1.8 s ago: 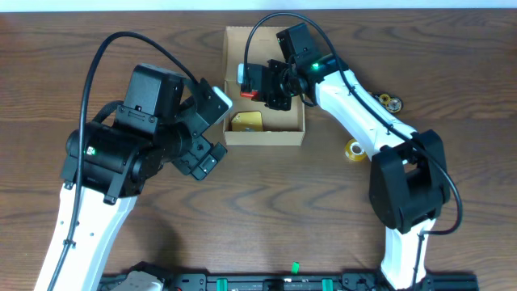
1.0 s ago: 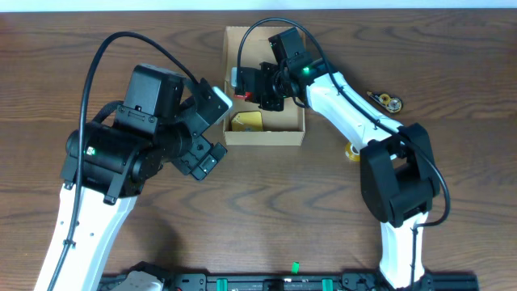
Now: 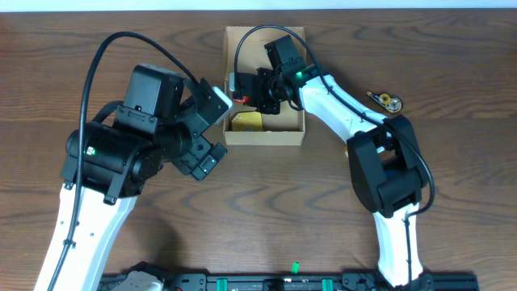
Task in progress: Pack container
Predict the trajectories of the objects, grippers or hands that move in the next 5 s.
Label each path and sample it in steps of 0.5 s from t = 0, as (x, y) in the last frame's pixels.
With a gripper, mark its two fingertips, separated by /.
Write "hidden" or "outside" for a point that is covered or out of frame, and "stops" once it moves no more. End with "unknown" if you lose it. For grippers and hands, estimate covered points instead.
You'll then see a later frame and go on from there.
open cardboard box: (264, 86) (262, 86) (261, 86) (259, 85) (258, 80) stops
robot's right gripper: (245, 104)/(246, 94) (239, 109)/(239, 100) (240, 107)/(240, 98) (240, 106)/(240, 96) (240, 108)/(240, 94) (240, 114)/(240, 88) (239, 96)/(239, 90) (247, 65)/(247, 65) (294, 58)/(308, 55) (281, 73)/(319, 71) (290, 91)/(305, 90)

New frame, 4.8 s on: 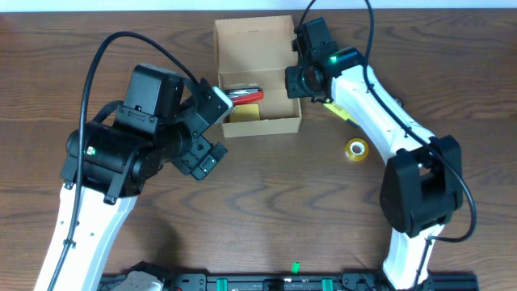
open cardboard box: (258, 77) (260, 79) (262, 82) (265, 88) (266, 94) stops
red stapler: (244, 95) (246, 97) (248, 99) (250, 106) (252, 111) stops
yellow notepad: (244, 113) (245, 116) (246, 118) (248, 125) (250, 130) stops
robot's right gripper: (290, 86)/(306, 85) (298, 93)/(299, 93) (302, 103)/(302, 103) (303, 113)/(303, 113) (306, 118)/(306, 118) (289, 108)/(318, 108) (299, 77)/(339, 70) (360, 65)/(402, 60) (382, 89)/(420, 76) (375, 101)/(406, 82) (379, 101)/(410, 84)

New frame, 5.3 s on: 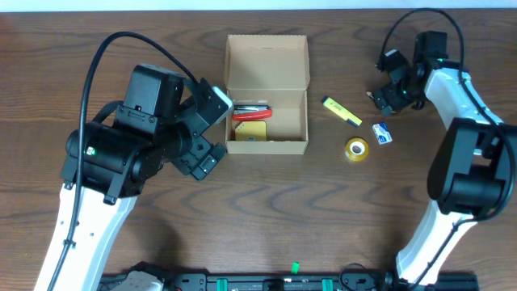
correction tape dispenser: (387, 102) (387, 102) (388, 102) (389, 103) (350, 92) (312, 81) (287, 89) (281, 124) (279, 122) (277, 110) (266, 115)
robot's right gripper: (377, 104)/(406, 87) (377, 108)/(400, 95) (382, 105)/(393, 99) (382, 103)/(392, 99) (373, 78)/(384, 76) (314, 59)/(327, 56) (275, 94)/(289, 95) (275, 126)/(288, 127) (282, 117)/(294, 119) (272, 102)/(284, 100) (260, 120)/(268, 111)

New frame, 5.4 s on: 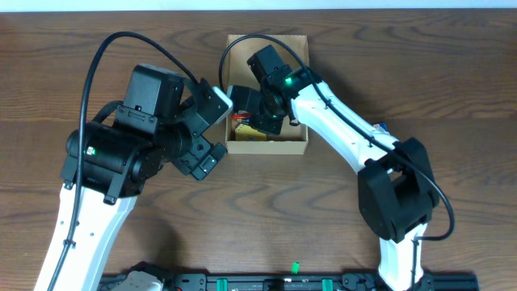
correction tape dispenser: (256, 122) (252, 133) (251, 134) (254, 135) stops
robot's right gripper: (255, 127)/(258, 116) (248, 136)/(249, 124) (251, 139)/(252, 128) (252, 140)/(253, 125) (251, 134)/(252, 118) (262, 90)/(275, 67) (300, 84)/(326, 71) (329, 121)/(359, 120) (330, 144)/(360, 151) (342, 137)/(376, 147) (339, 144)/(373, 152)

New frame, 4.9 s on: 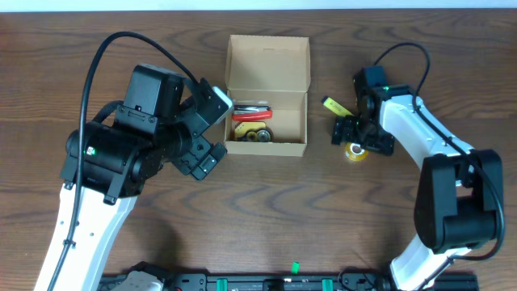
yellow tape roll: (356, 150) (356, 149) (355, 149) (351, 136) (337, 75) hidden (290, 108) stops
robot's right gripper: (339, 142)/(374, 150) (337, 151)/(369, 158) (343, 148)/(366, 153) (345, 146)/(361, 150) (330, 78)/(346, 81) (288, 66)/(306, 61) (284, 101)/(300, 96) (280, 113)/(297, 109) (281, 113)/(298, 112) (280, 112)/(297, 112) (279, 109)/(296, 109)

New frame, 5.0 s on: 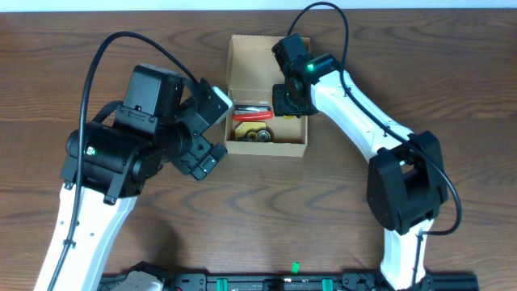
yellow tape roll: (289, 108) (289, 108) (290, 114) (290, 118) (291, 121) stops
robot's right gripper: (279, 109)/(296, 109) (278, 109)/(298, 109) (280, 115)/(299, 115) (281, 114)/(301, 114) (280, 114)/(303, 114) (277, 101)/(299, 101) (298, 66)/(324, 65) (360, 85)/(379, 86) (377, 112)/(394, 112) (380, 132)/(400, 133) (375, 128)/(401, 122)

